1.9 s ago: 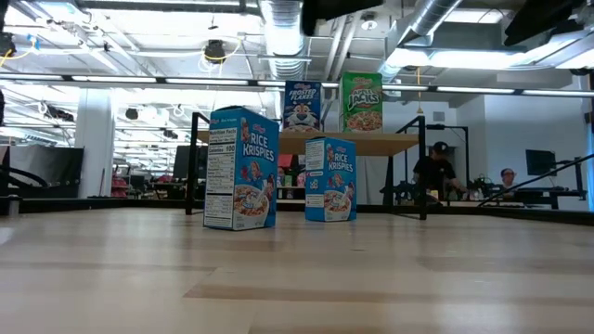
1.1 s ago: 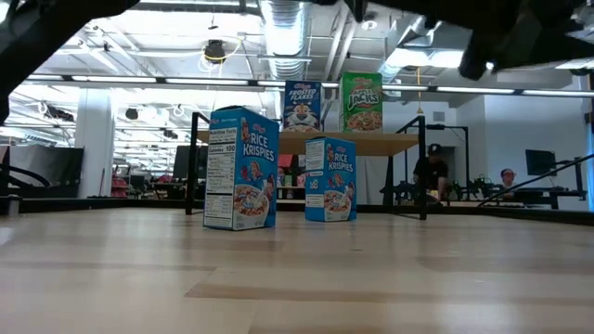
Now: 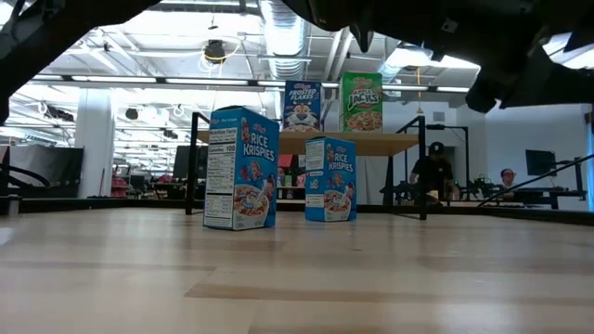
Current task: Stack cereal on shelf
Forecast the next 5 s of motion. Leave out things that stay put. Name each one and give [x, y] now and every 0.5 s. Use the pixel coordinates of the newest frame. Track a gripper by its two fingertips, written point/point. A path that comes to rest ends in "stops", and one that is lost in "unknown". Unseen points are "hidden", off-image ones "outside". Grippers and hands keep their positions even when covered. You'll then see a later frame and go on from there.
blue Frosted Flakes box: hidden hidden hidden hidden hidden hidden hidden hidden [302, 8] [304, 39] [307, 78]
robot's left gripper: outside outside outside outside outside outside [581, 62]/outside outside outside [281, 0]/outside [295, 60]/[298, 54]

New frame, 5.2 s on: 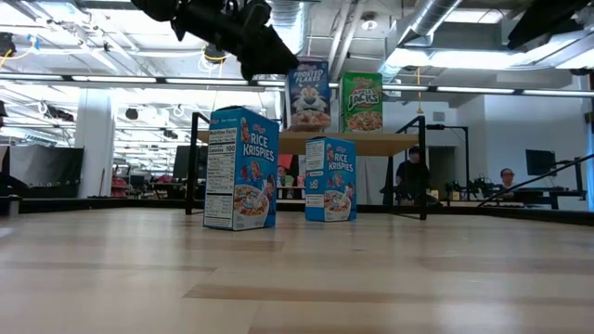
robot's left gripper: [296, 71]/[299, 64] [292, 76]/[294, 70] [292, 77]/[294, 72] [292, 80]/[294, 75] [289, 84]/[295, 79] [270, 76]/[279, 71] [287, 71]/[299, 58] [303, 99]/[327, 97] [309, 126]/[336, 126] [312, 141]/[340, 142] [319, 149]/[340, 149]
robot's right gripper: [515, 51]/[516, 60] [515, 51]/[516, 60] [515, 51]/[516, 60] [516, 52]/[516, 60] [516, 52]/[516, 60] [516, 52]/[516, 60] [516, 52]/[516, 60] [516, 52]/[517, 60] [520, 55]/[520, 62] [524, 58]/[523, 64] [525, 59]/[524, 65]

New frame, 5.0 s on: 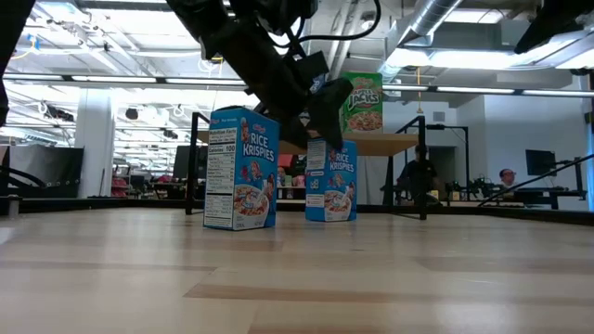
light blue Rice Krispies box: [330, 179] [330, 179] [370, 127] [313, 32] [243, 21] [252, 73] [256, 98] [254, 112] stops
robot's left gripper: [319, 149]/[340, 149] [321, 149]/[337, 149] [358, 100]/[374, 92] outside outside [240, 60]/[244, 55] [249, 86]/[251, 80] [249, 98]/[248, 93] [252, 103]/[250, 98] [249, 112]/[249, 108] [249, 109]/[250, 105]
robot's right gripper: [525, 59]/[524, 65] [525, 59]/[524, 65] [525, 60]/[524, 65] [527, 60]/[525, 66] [526, 60]/[525, 65] [520, 58]/[521, 63] [518, 57]/[520, 61] [513, 56]/[518, 59] stops

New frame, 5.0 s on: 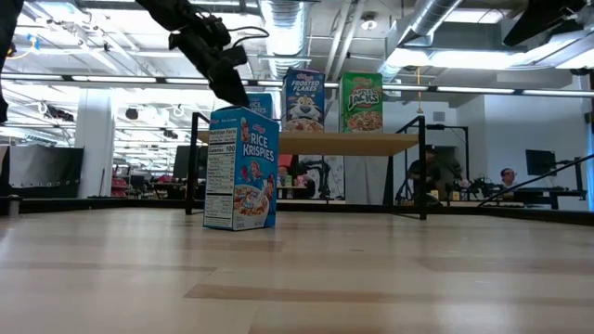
robot's left gripper: [249, 109]/[250, 105] [219, 103]/[223, 91] [189, 52]/[190, 20] [203, 10]/outside [227, 68]/[251, 70] [212, 48]/[242, 48] [190, 39]/[213, 5] [235, 103]/[256, 84] [244, 124]/[271, 105] [235, 132]/[261, 124] [235, 133]/[252, 128]

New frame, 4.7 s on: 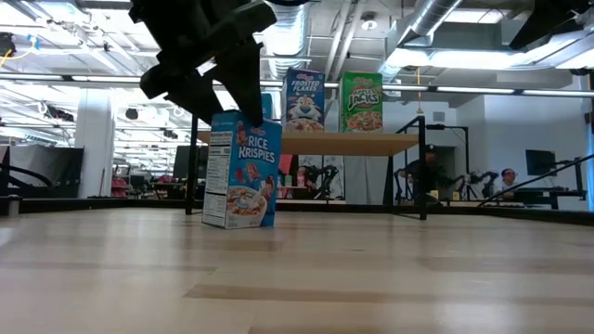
light blue Rice Krispies box: [241, 171] [242, 170] [239, 72] [221, 24] [243, 77] [247, 106] stops
robot's left gripper: [234, 133]/[258, 126] [236, 132]/[250, 128] [240, 43]/[249, 39] [212, 0]/outside [236, 59]/[237, 51] [243, 93]/[241, 87] [244, 95]/[242, 90] [242, 99]/[241, 94] [233, 80]/[234, 75] [196, 18]/outside outside

